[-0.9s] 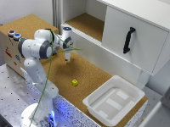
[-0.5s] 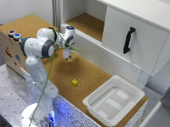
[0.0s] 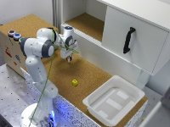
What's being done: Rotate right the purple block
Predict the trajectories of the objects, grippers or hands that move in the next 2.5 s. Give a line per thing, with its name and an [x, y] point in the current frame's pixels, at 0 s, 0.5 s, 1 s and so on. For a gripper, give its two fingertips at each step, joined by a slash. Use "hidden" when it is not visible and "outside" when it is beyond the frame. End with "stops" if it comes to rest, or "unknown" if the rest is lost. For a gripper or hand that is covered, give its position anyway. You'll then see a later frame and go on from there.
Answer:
gripper: [70, 58]/[72, 56] [70, 58]/[73, 56] [68, 59]/[74, 55] [67, 59]/[72, 54] [66, 58]/[71, 53] [65, 57]/[71, 53]

